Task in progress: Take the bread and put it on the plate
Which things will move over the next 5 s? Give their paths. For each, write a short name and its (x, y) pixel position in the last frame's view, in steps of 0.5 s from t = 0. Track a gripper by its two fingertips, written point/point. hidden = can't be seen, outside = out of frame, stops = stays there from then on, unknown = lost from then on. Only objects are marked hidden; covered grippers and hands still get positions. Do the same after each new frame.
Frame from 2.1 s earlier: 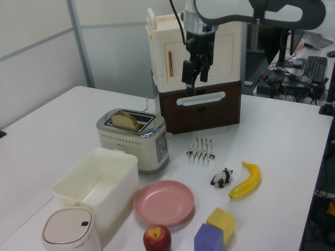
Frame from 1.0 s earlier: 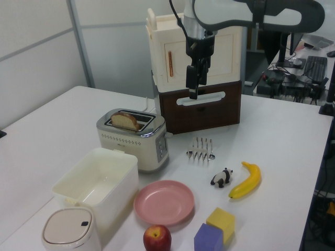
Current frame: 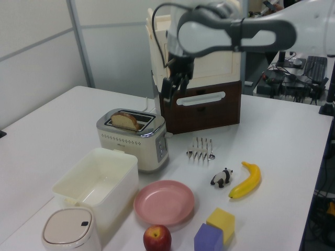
gripper: (182, 94)/(169, 106) (163, 107)/(149, 119) (150, 111)/(138, 125) (147, 109)/(135, 123) (150, 108)/(139, 122) (147, 111)/(135, 126) (146, 109)/(134, 124) (146, 110)/(135, 125) (139, 110)/(128, 125) (136, 116)/(132, 122) (135, 118)/(134, 120)

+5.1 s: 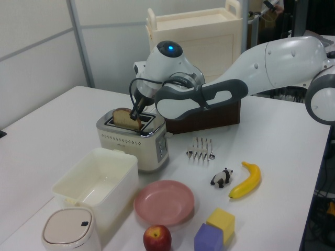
slice of bread: (128, 127) (130, 109) (153, 106) (175, 138) (178, 161) (179, 166) (176, 171) (175, 174) (162, 189) (162, 207) (162, 209)
gripper: (135, 117)/(134, 118) (137, 97)/(135, 99) (157, 92)/(156, 94) (175, 123)/(174, 125) (175, 145)/(174, 147) (177, 151)/(177, 153) (173, 155)/(172, 157) (171, 159)/(170, 161) (172, 152)/(168, 166) (174, 144)/(167, 165) (186, 94)/(174, 112)

